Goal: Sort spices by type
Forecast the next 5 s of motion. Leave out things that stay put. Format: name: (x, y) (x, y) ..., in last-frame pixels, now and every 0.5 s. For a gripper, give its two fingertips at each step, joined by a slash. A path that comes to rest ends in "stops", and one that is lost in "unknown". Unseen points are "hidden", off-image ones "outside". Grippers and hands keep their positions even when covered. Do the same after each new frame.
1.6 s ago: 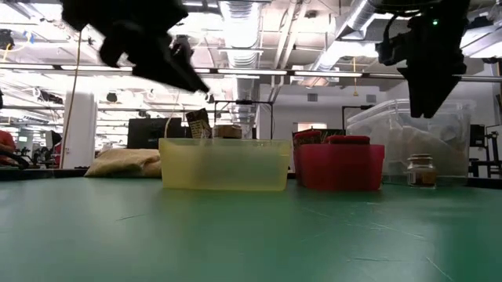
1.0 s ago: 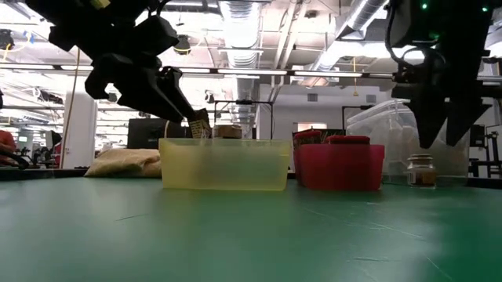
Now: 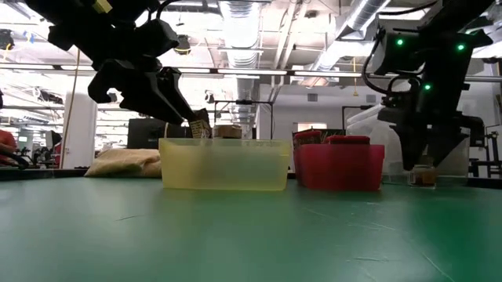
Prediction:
small glass spice jar: (423, 172) (367, 152) (311, 133) (256, 114) hidden hidden hidden hidden hidden hidden hidden
robot's left gripper: (192, 116)/(181, 121) (183, 87)/(173, 86) (178, 81)/(173, 81) (174, 93)/(169, 94) (171, 97)/(167, 99) (171, 97)/(167, 99) (170, 98)/(167, 100) (168, 90)/(164, 90) (166, 80)/(160, 77) (167, 79)/(161, 75) (163, 85)/(158, 81)
robot's right gripper: (406, 171)/(429, 170) (407, 162)/(422, 163) (335, 93)/(345, 96) (252, 113)/(258, 113) (244, 157)/(250, 156) (242, 161)/(252, 160) (251, 108)/(260, 111) (288, 56)/(292, 63) (404, 35)/(395, 63) outside outside

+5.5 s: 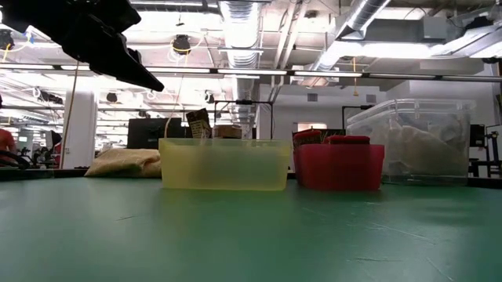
tall spice jar with copper lid: hidden hidden (488, 111) (333, 71) (278, 120) (263, 143) (261, 153) stops
robot's left gripper: (162, 86)/(156, 83) (162, 86)/(156, 83) (162, 86)/(156, 84) (163, 86)/(156, 85) (161, 92)/(156, 93) (158, 97)/(153, 97) (159, 95)/(154, 96) (160, 94)/(155, 94) (163, 89)/(159, 85) (170, 74)/(165, 69) (172, 68)/(167, 62)
robot's right gripper: outside outside outside (327, 71)/(323, 87) (269, 124)/(271, 127) (258, 155)/(256, 155) (259, 134)/(260, 136) (269, 98)/(271, 104) (316, 73)/(312, 85) (486, 70)/(475, 94) outside

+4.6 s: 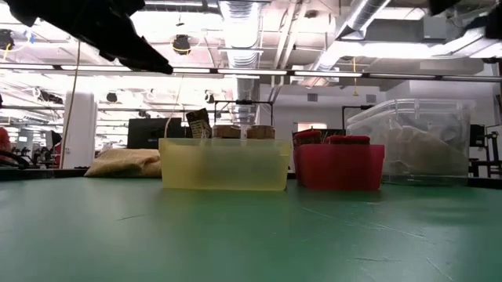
tall spice jar with copper lid: hidden hidden hidden hidden hidden (377, 88) (314, 83) (253, 101) (250, 124) (254, 136) (251, 146)
robot's left gripper: (171, 70)/(166, 64) (172, 68)/(167, 62) (172, 68)/(167, 62) (172, 68)/(167, 63) (172, 67)/(167, 62) (172, 68)/(166, 63) (168, 74)/(162, 70) stops
robot's right gripper: outside outside outside outside outside (476, 97)/(463, 111) (297, 51)/(303, 71) (249, 93)/(258, 102) (248, 110)/(260, 111) (253, 133)/(264, 131) (249, 117)/(263, 117)

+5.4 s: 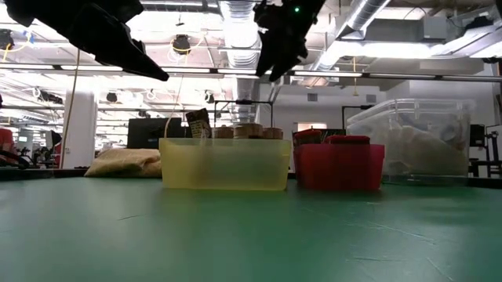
robot's left gripper: (167, 76)/(161, 73) (162, 51)/(157, 44) (158, 54)/(152, 49) (161, 39)/(156, 31) (140, 40)/(134, 31) (131, 63)/(125, 55) (128, 77)/(122, 69) (132, 85)/(126, 76) stops
robot's right gripper: (256, 77)/(270, 82) (290, 60)/(302, 68) (318, 50)/(327, 60) (323, 58)/(332, 68) (366, 44)/(369, 57) (401, 48)/(398, 62) (401, 46)/(397, 60) (388, 65)/(386, 72) (388, 72)/(386, 80) stops

